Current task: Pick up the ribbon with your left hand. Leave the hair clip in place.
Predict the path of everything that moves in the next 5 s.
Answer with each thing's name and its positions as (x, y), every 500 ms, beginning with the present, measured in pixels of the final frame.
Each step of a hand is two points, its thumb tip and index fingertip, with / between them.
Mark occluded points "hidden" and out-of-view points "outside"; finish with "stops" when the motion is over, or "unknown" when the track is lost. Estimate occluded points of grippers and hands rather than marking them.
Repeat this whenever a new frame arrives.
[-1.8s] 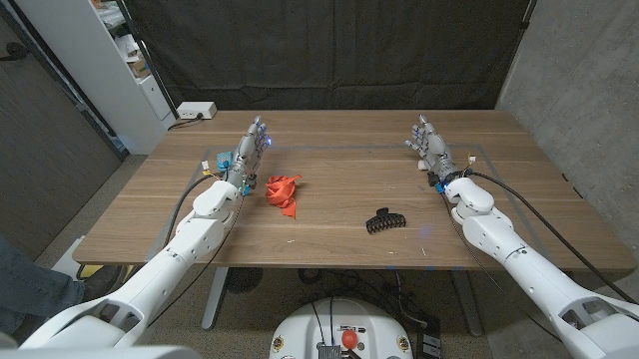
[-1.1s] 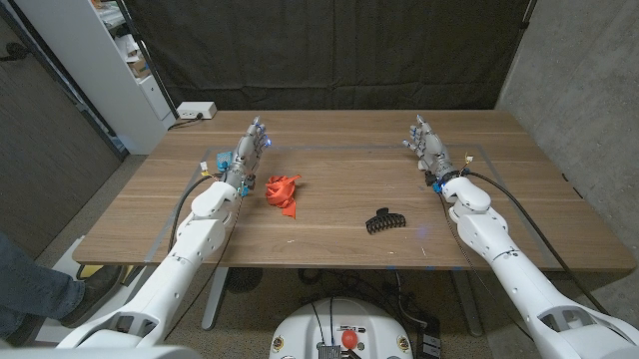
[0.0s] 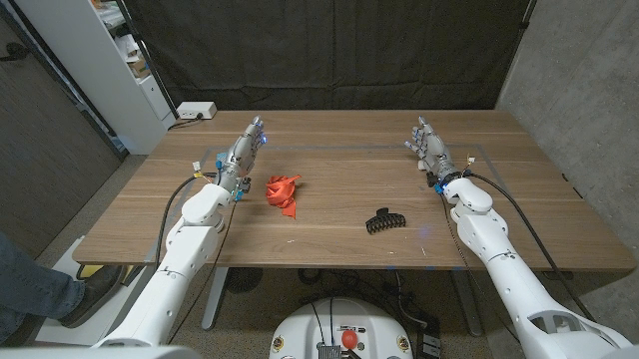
left robot hand: (254, 125)/(258, 117) (252, 125)/(255, 117) (252, 125)/(254, 118) (253, 125)/(254, 120) (259, 127)/(255, 121) (263, 132)/(255, 124) (268, 138)/(256, 126) (272, 143)/(258, 128) (277, 147)/(260, 128) (283, 151)/(264, 130) (285, 156)/(265, 133)

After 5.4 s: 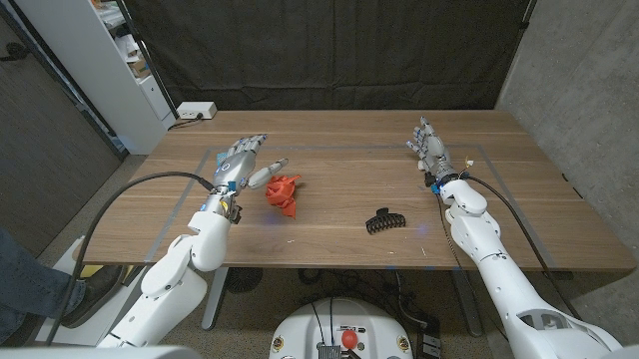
left robot hand: (287, 161)/(266, 136) (286, 165)/(265, 139) (286, 169)/(264, 142) (289, 171)/(266, 145) (290, 177)/(270, 152) (292, 182)/(272, 157) (294, 187)/(275, 163) (296, 192)/(279, 169) (296, 196)/(280, 172) (296, 199)/(281, 176) (297, 201)/(283, 180)

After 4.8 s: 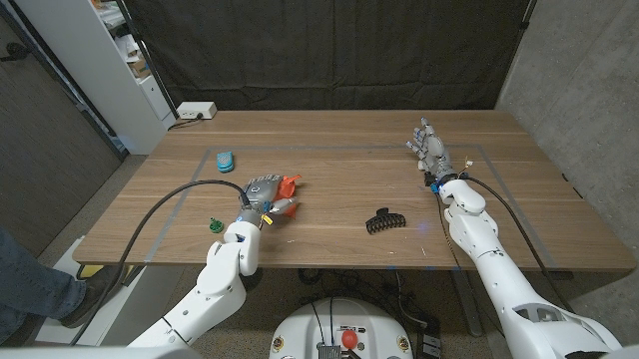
red satin ribbon: (283, 194) (285, 194) (283, 193) (283, 192) (283, 192) (283, 192) (283, 190) (282, 185) (281, 179) (279, 173) (276, 167)
left robot hand: (297, 200)/(283, 178) (297, 202)/(285, 182) (290, 202)/(283, 186) (286, 202)/(282, 188) (284, 201)/(281, 188) (283, 200)/(281, 188) (283, 197)/(281, 185) (281, 192)/(280, 180) (279, 186)/(278, 174) (275, 179)/(276, 167) (272, 171)/(273, 159)

